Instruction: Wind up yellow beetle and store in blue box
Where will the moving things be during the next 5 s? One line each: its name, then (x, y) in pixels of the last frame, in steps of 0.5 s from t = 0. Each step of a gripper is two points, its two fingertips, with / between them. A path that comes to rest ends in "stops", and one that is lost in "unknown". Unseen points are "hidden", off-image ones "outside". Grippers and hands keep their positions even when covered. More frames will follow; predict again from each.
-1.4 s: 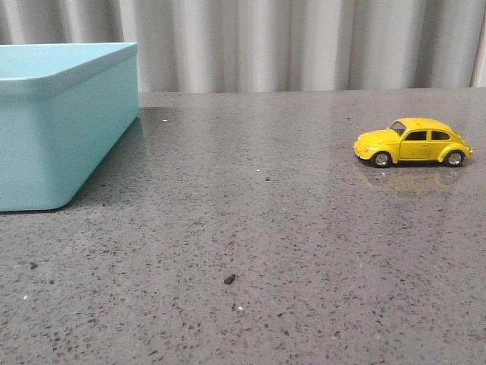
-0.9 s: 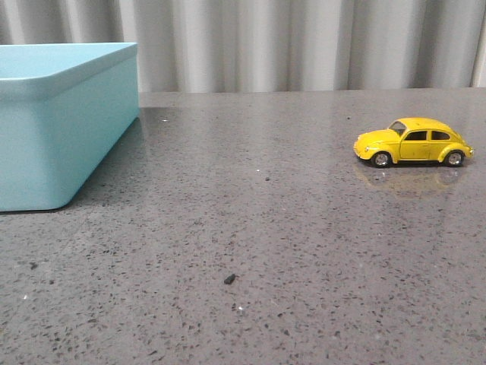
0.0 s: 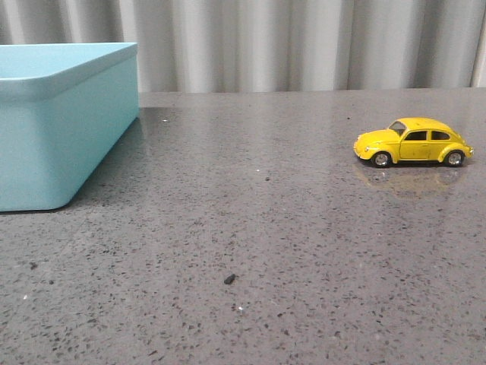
robot's right gripper: outside outside outside outside outside outside outside outside outside outside (409, 60)/(410, 59)

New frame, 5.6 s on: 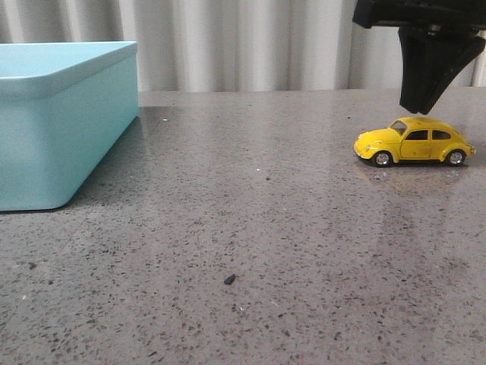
yellow toy beetle car: (413, 143) (413, 143) (407, 143) (414, 143) (446, 142) (464, 141) (356, 143) (234, 145) (159, 145) stops
robot's left gripper: outside outside outside outside outside outside outside outside outside outside (170, 10)/(174, 28)
robot's right gripper: (390, 103)/(390, 103) (394, 109)/(394, 109) (394, 116)/(394, 116) (394, 116)/(394, 116) (450, 127)/(450, 127) outside outside outside stops

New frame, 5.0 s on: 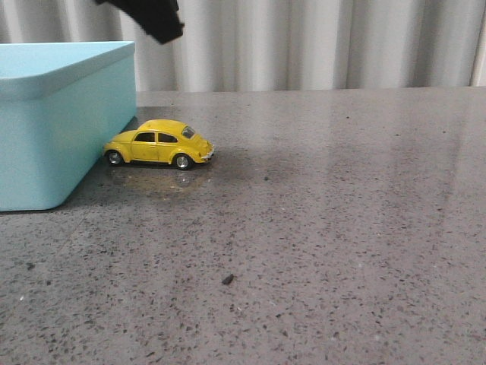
yellow toy beetle car: (159, 145) (159, 145) (159, 145) (159, 145) (159, 145) (159, 146) (159, 148) (178, 88) hidden hidden hidden
robot's left gripper: (170, 10)/(174, 28) (164, 15)/(166, 45) (174, 50)/(177, 82) (147, 74)/(140, 102) (177, 93)/(171, 117) (178, 121)/(171, 144) (178, 131)/(172, 147) (183, 108)/(179, 121) outside outside outside/(3, 72)

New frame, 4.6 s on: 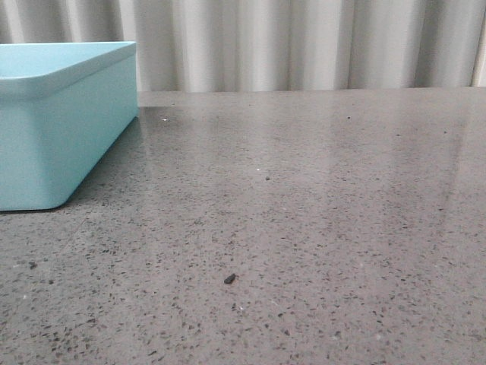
robot's left gripper: outside outside/(1, 94) outside/(19, 95) outside outside stops

